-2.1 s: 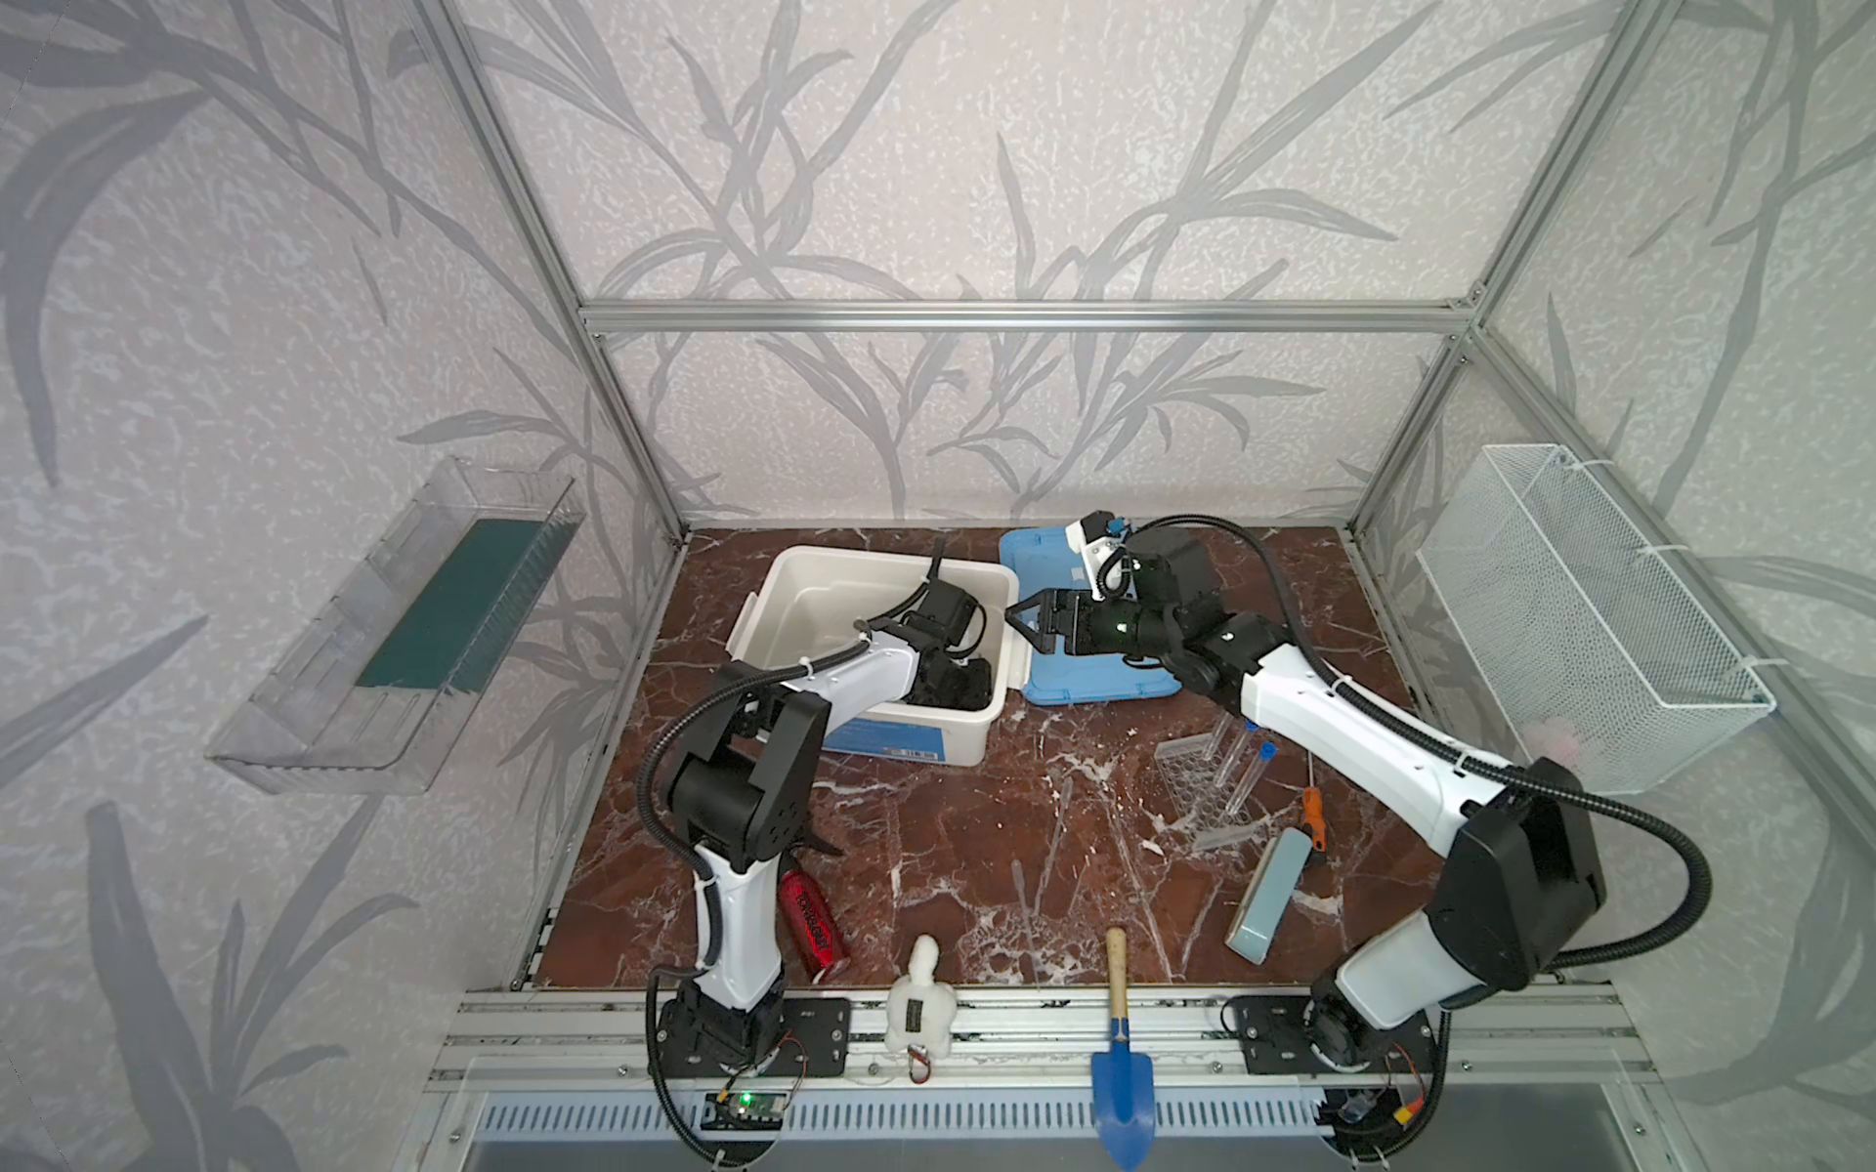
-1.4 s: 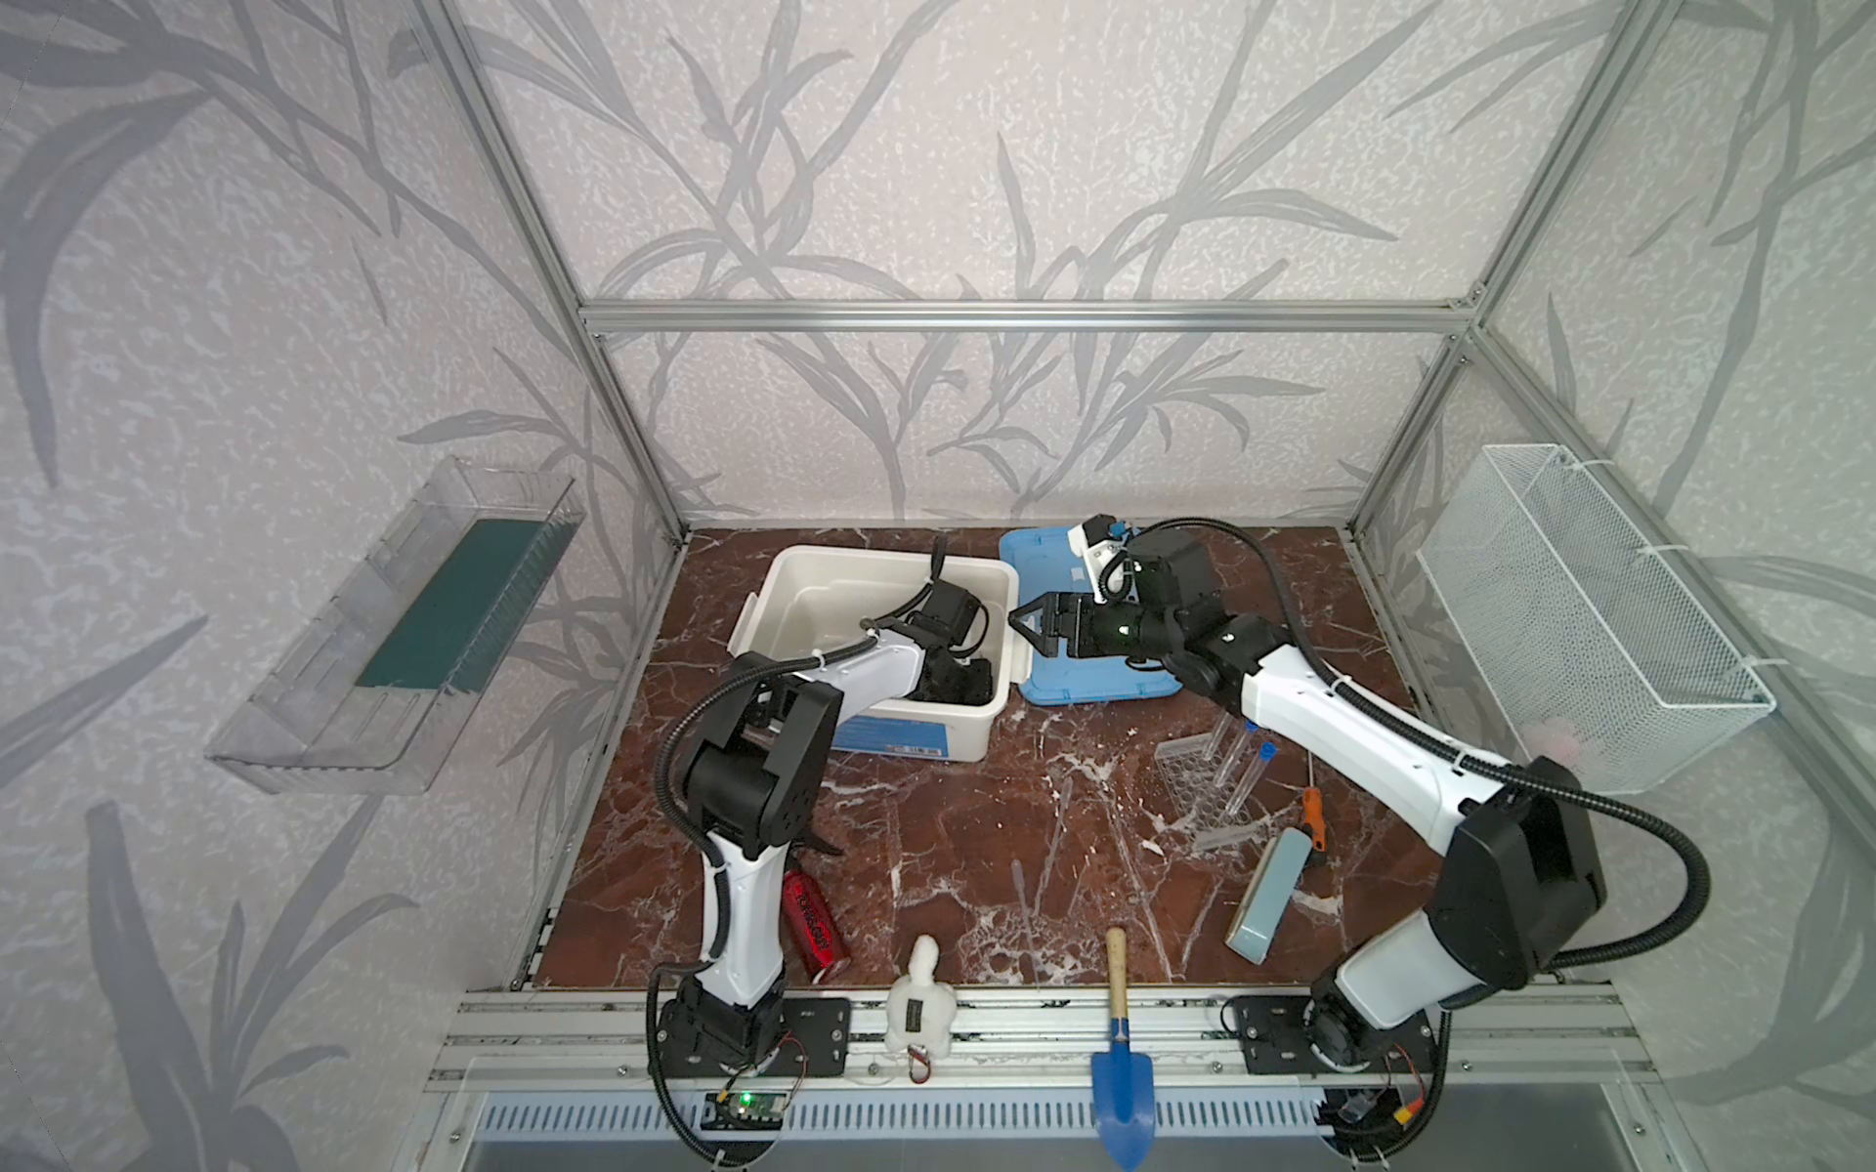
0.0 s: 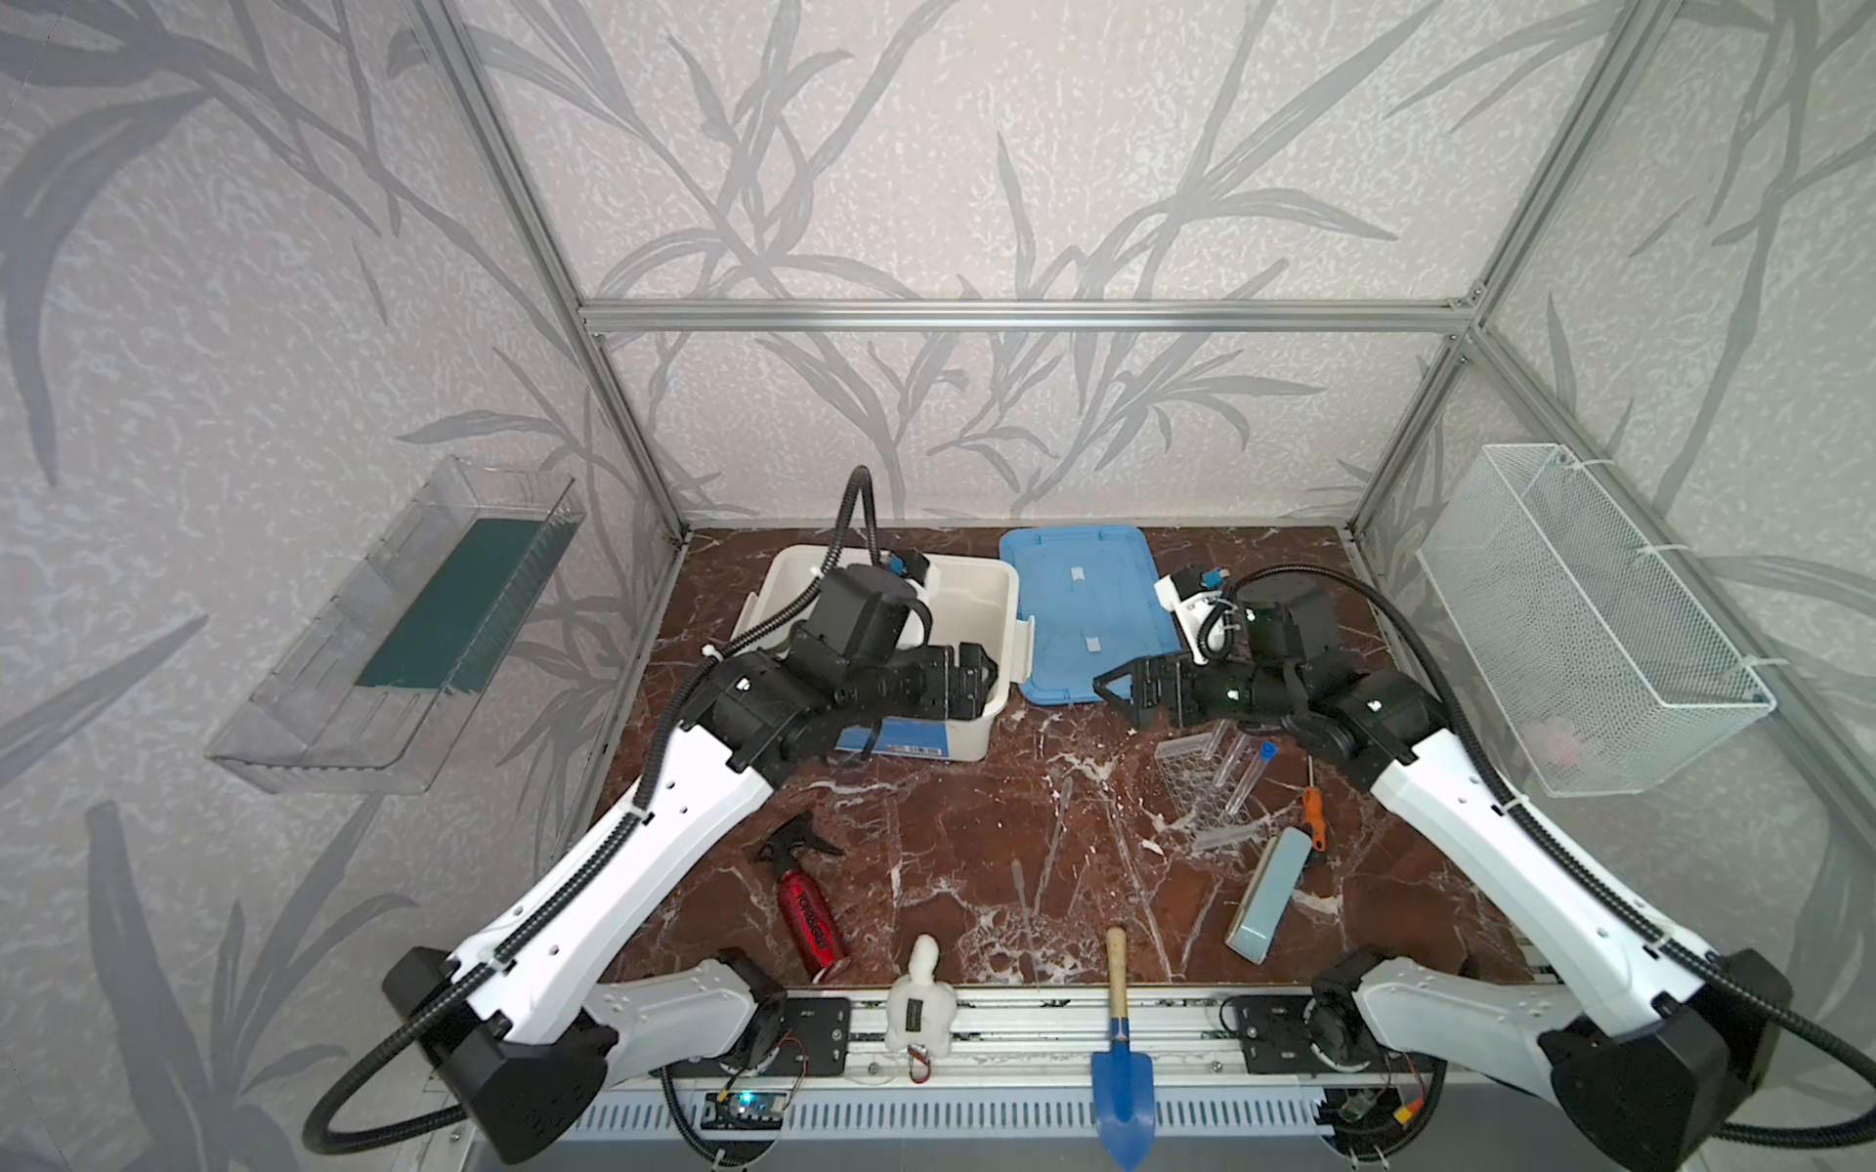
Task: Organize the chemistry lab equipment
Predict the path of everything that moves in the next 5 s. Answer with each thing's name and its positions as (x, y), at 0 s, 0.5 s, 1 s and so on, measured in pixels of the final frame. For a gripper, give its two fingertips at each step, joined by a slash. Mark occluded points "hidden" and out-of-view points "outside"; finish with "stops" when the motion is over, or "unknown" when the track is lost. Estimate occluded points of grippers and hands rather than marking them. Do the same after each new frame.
robot's left gripper: (923, 668)/(995, 672) (962, 831)/(1019, 832) (1001, 871)/(1037, 872) (1011, 889)/(1027, 891) (1022, 877)/(1023, 877) (1005, 838)/(1017, 840) (1001, 862)/(1006, 864) (1014, 824)/(1015, 824) (975, 656)/(976, 658) (928, 642)/(929, 644) (923, 680)/(923, 682)
robot's right gripper: (1096, 684)/(1154, 671) (1117, 760)/(1175, 749) (1116, 796)/(1178, 786) (1118, 795)/(1180, 786) (1122, 795)/(1184, 784) (1127, 798)/(1190, 786) (1127, 799)/(1190, 786) (1127, 795)/(1191, 781) (1077, 702)/(1134, 688) (1022, 677)/(1074, 666) (1005, 667)/(1057, 657)

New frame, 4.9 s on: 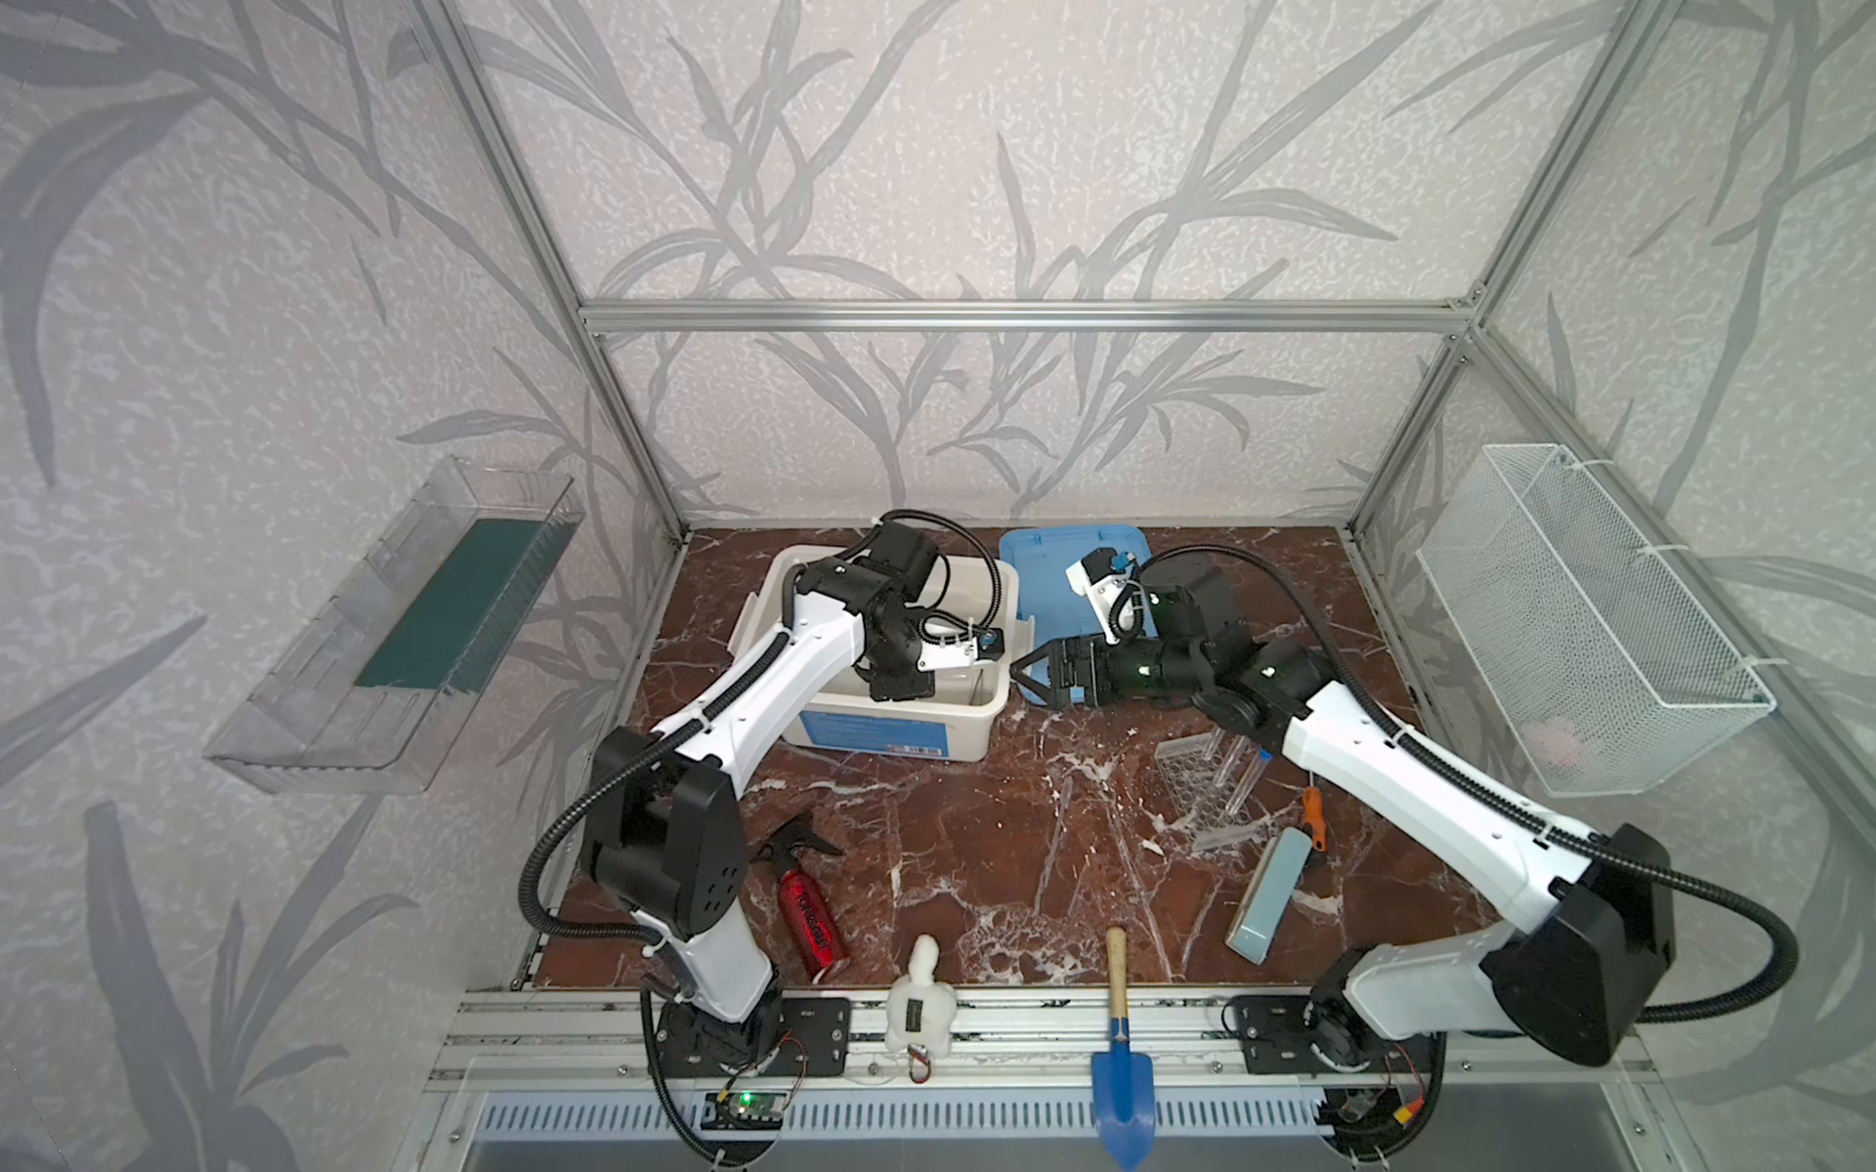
robot's left gripper: (923, 678)/(923, 679) (923, 696)/(923, 697) (929, 702)/(929, 703) (926, 707)/(926, 708) (930, 706)/(930, 708) (930, 683)/(933, 724) (923, 648)/(929, 699) (907, 599)/(924, 660) (890, 539)/(957, 590) (933, 657)/(1010, 670) (977, 778)/(1037, 794)
robot's right gripper: (1012, 671)/(1064, 661) (992, 655)/(1043, 648) (991, 655)/(1041, 648) (990, 656)/(1041, 649) (989, 660)/(1039, 653) (989, 661)/(1039, 655) (989, 661)/(1040, 655) (1006, 654)/(1057, 646) (1067, 664)/(1120, 658) (1100, 726)/(1157, 719) (1120, 749)/(1180, 742)

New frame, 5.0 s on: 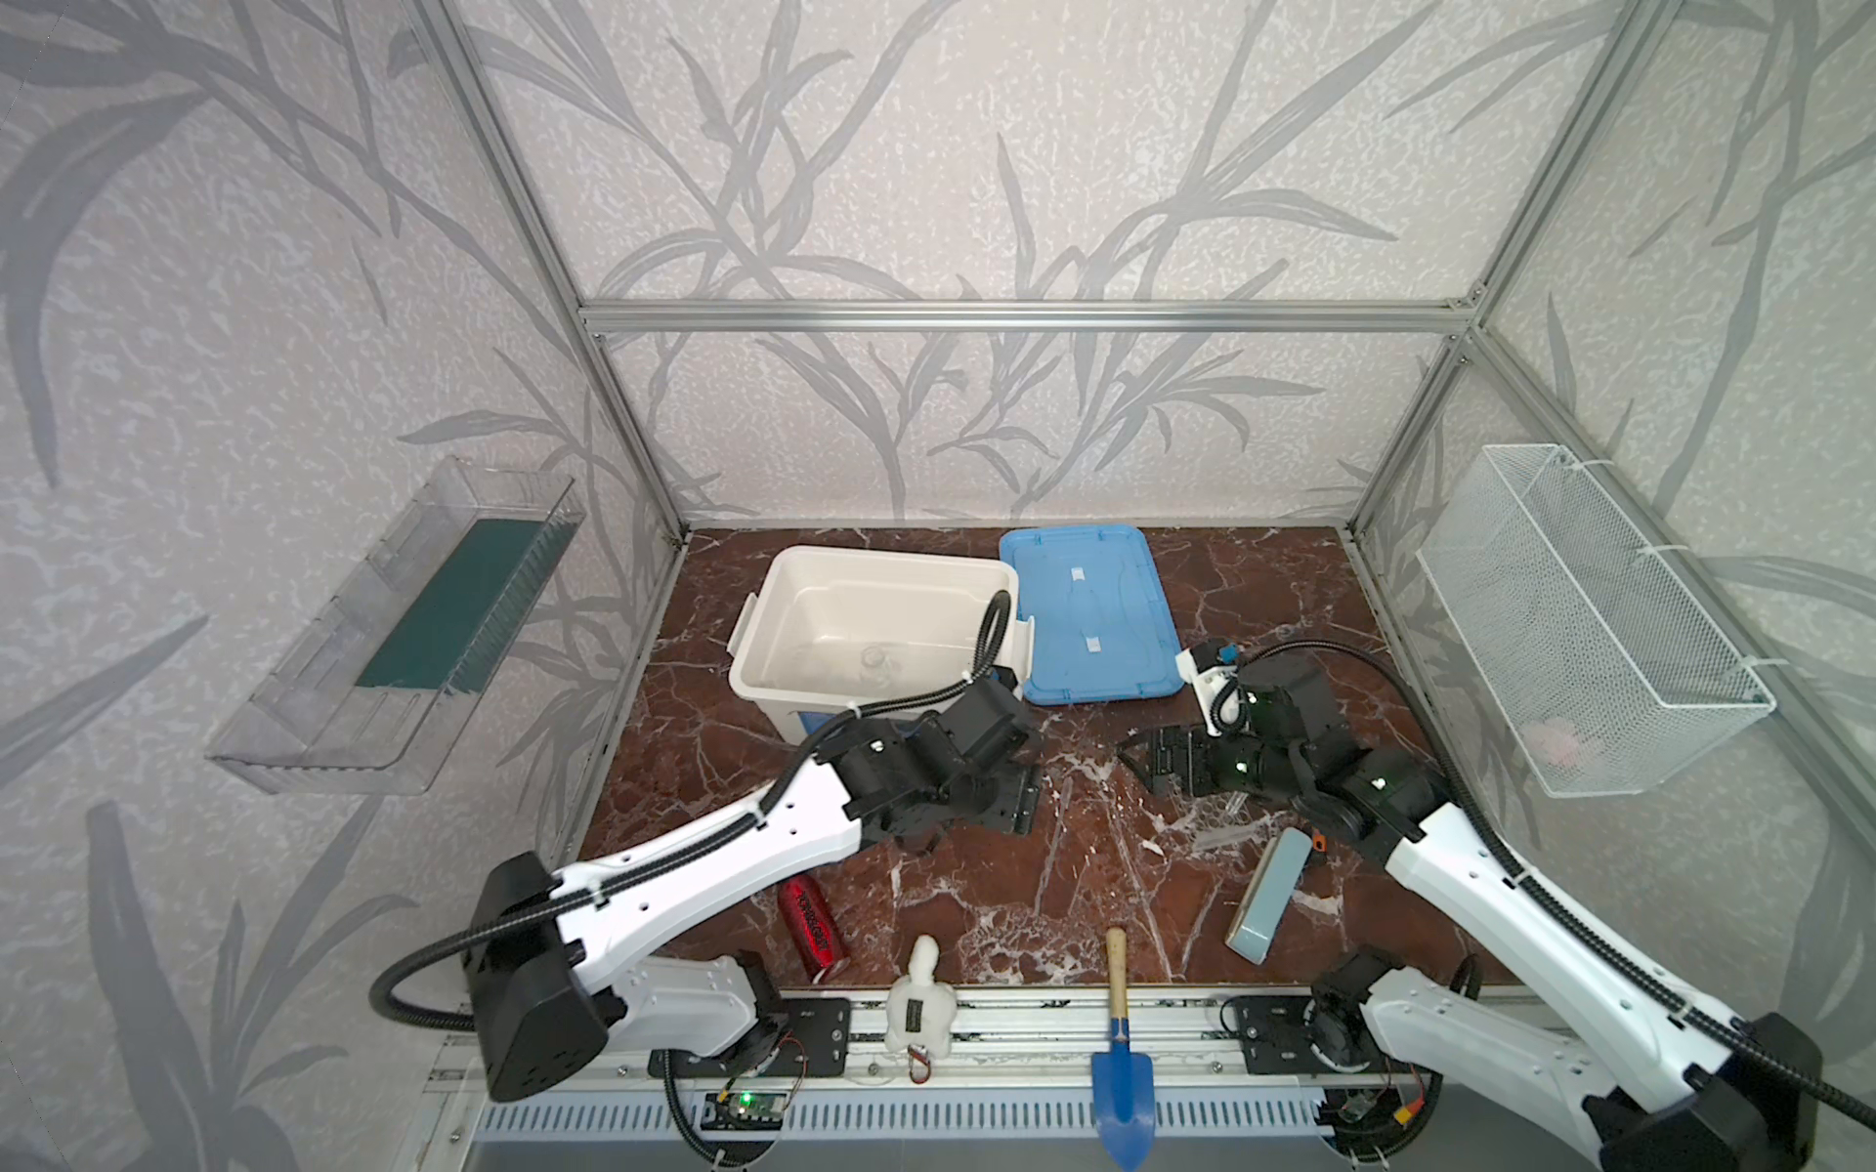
robot's left gripper: (977, 778)/(1037, 794) (1024, 814)/(1063, 829) (1053, 797)/(1079, 808) (1049, 796)/(1066, 803) (1058, 796)/(1064, 798) (1057, 793)/(1059, 794) (1017, 652)/(1018, 653) (919, 621)/(919, 623) (941, 679)/(941, 681) (956, 692)/(956, 693) (953, 700)/(955, 705)
robot's right gripper: (1120, 749)/(1180, 742) (1147, 755)/(1211, 749) (1152, 760)/(1216, 756) (1158, 758)/(1222, 754) (1165, 753)/(1229, 749) (1169, 750)/(1235, 746) (1153, 705)/(1216, 690) (1098, 675)/(1153, 661) (1084, 668)/(1137, 657) stops

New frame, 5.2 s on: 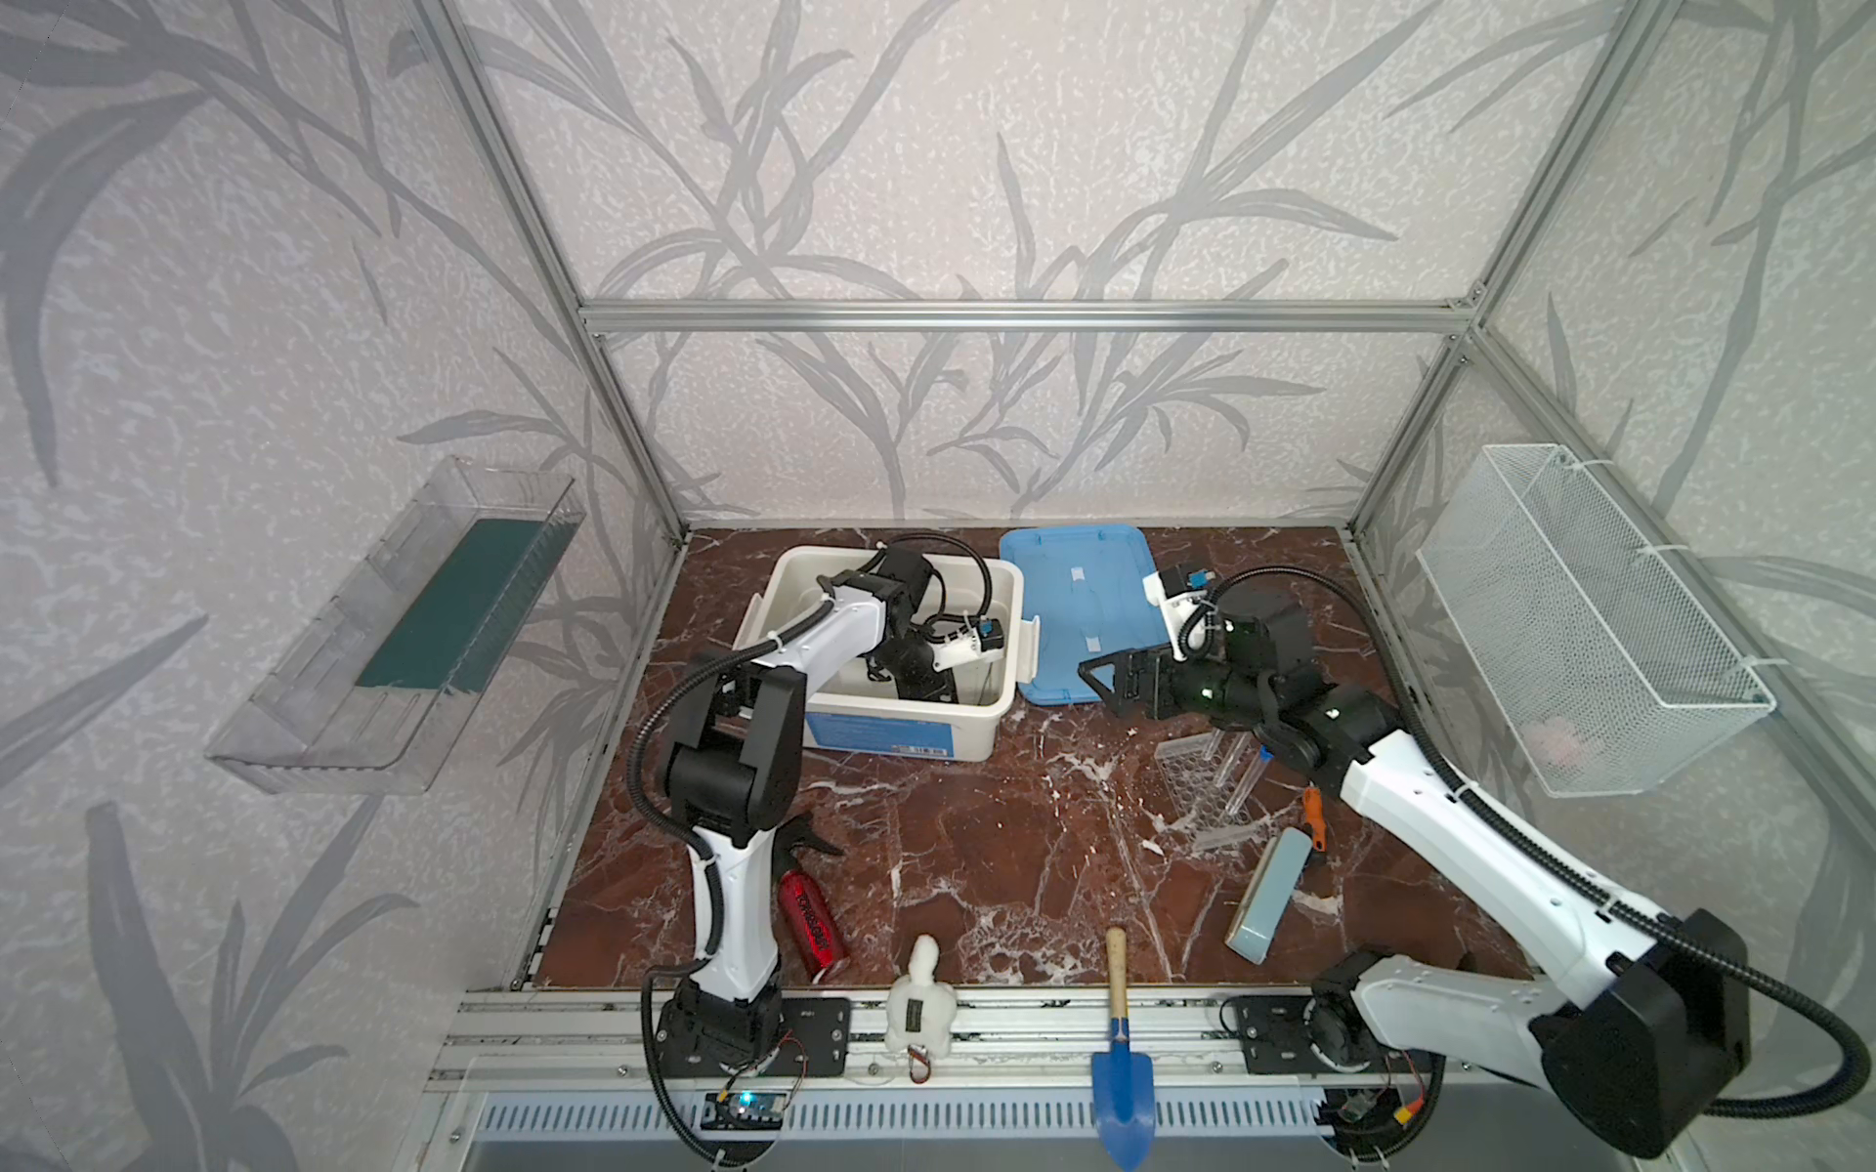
blue plastic lid: (1091, 612) (1091, 612) (1091, 612) (1091, 612) (1091, 612) (1091, 612) (1091, 612) (1091, 614) (1108, 590) (1143, 548) (1172, 475)
robot's left gripper: (952, 693)/(955, 706) (945, 670)/(955, 705) (929, 605)/(947, 648) (900, 528)/(967, 560) (963, 566)/(1030, 554) (992, 624)/(1059, 606) (999, 638)/(1064, 619) (997, 637)/(1062, 617) (993, 636)/(1058, 615) (1022, 649)/(1083, 631) (1050, 647)/(1110, 631)
robot's right gripper: (1081, 669)/(1135, 658) (1079, 663)/(1132, 652) (1082, 643)/(1140, 632) (1135, 587)/(1198, 586) (1166, 619)/(1212, 618) (1165, 645)/(1197, 643) (1172, 656)/(1191, 655) (1175, 658)/(1179, 657) (1194, 626)/(1198, 626) (1233, 595)/(1236, 595) (1267, 560)/(1270, 561)

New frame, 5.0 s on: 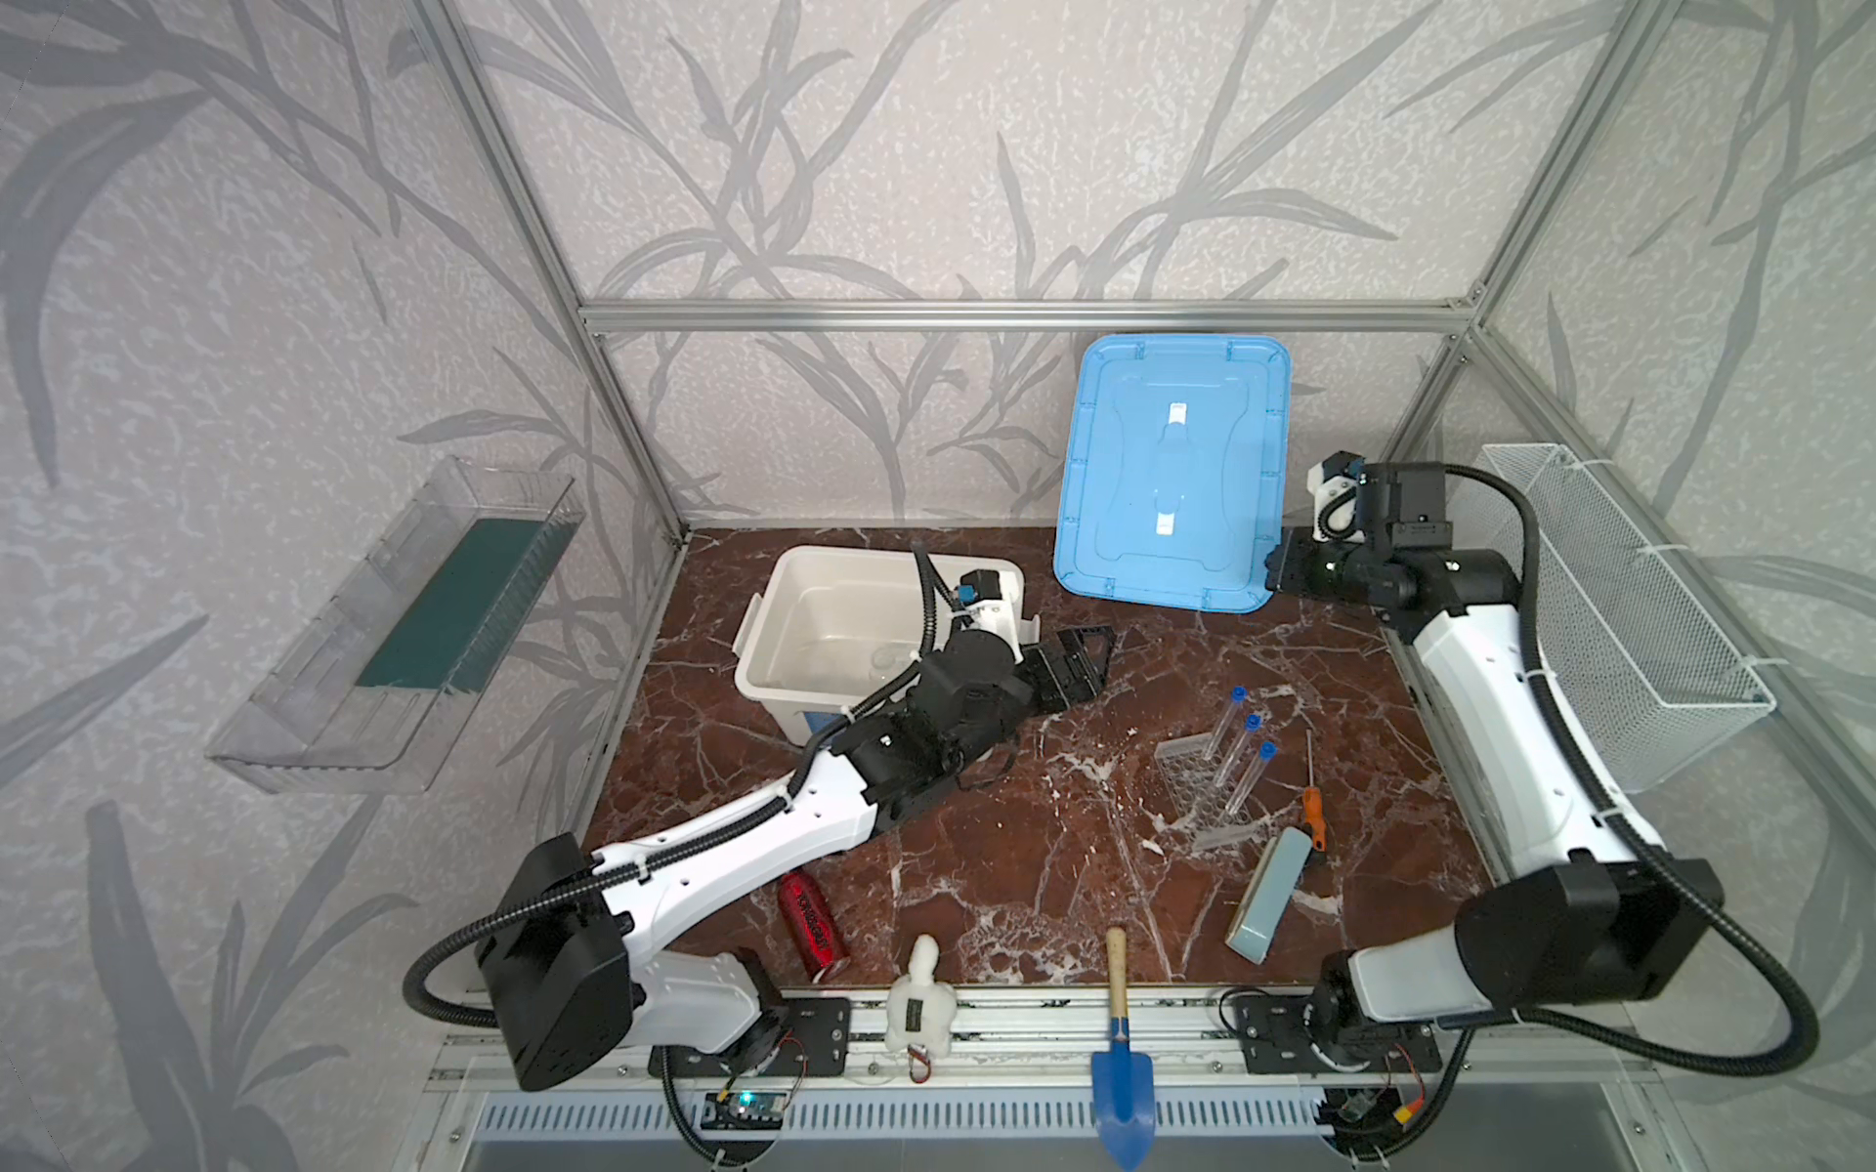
blue plastic lid: (1172, 475) (1114, 463) (1086, 478) (1068, 481) (1067, 457) (1088, 465) (1097, 499) (1088, 534) (1079, 569) stops
robot's left gripper: (1050, 647)/(1110, 631) (1047, 623)/(1105, 607) (1052, 600)/(1081, 596) (1045, 593)/(1058, 591) (1007, 602)/(1023, 604) (977, 576)/(990, 584) (961, 591)/(971, 600) (959, 602)/(967, 610) stops
robot's right gripper: (1267, 560)/(1270, 561) (1210, 567)/(1213, 568) (1167, 596)/(1169, 598) (1145, 598)/(1147, 599) (1118, 598)/(1161, 615) (1242, 437)/(1268, 470) (1256, 436)/(1265, 483) (1205, 475)/(1223, 521) (1181, 501)/(1190, 534) (1184, 492)/(1191, 527) (1203, 509)/(1210, 537)

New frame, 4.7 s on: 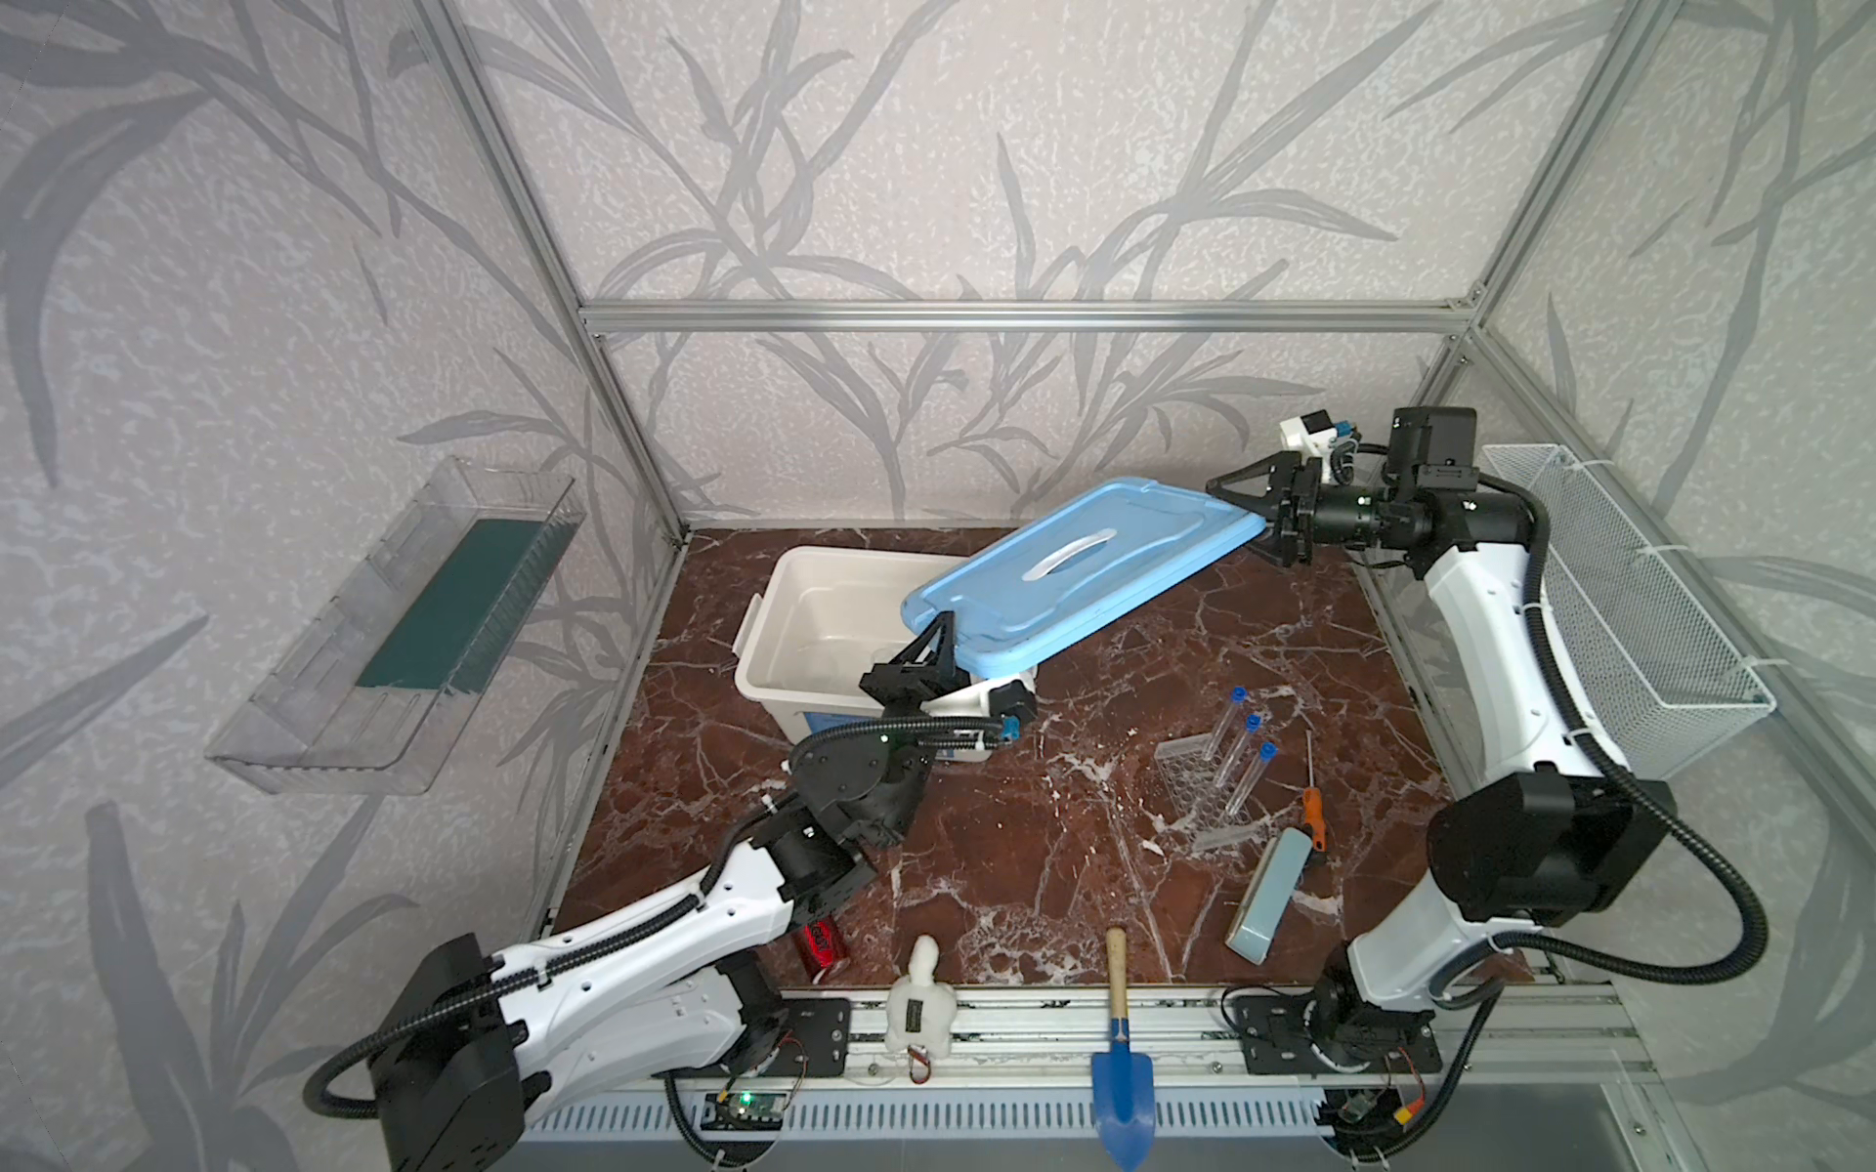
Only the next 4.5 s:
blue plastic lid: (1079, 574) (1085, 571) (1072, 562) (1098, 515) (1051, 523) (953, 572) (908, 592) (877, 604) (875, 632) (874, 643)
robot's left gripper: (951, 614)/(959, 622) (959, 609)/(970, 622) (929, 616)/(973, 661) (909, 615)/(976, 664) (776, 550)/(874, 553) (741, 649)/(809, 606) (731, 671)/(798, 627) (716, 671)/(788, 633) (731, 657)/(790, 627) (739, 642)/(798, 613)
robot's right gripper: (1205, 487)/(1213, 525) (1205, 515)/(1209, 535) (1194, 509)/(1194, 527) (1218, 437)/(1216, 448) (1187, 457)/(1186, 466) (1061, 530)/(1062, 536) (1011, 536)/(1013, 541) (989, 568)/(991, 575) (987, 596)/(993, 604) (982, 616)/(1006, 631)

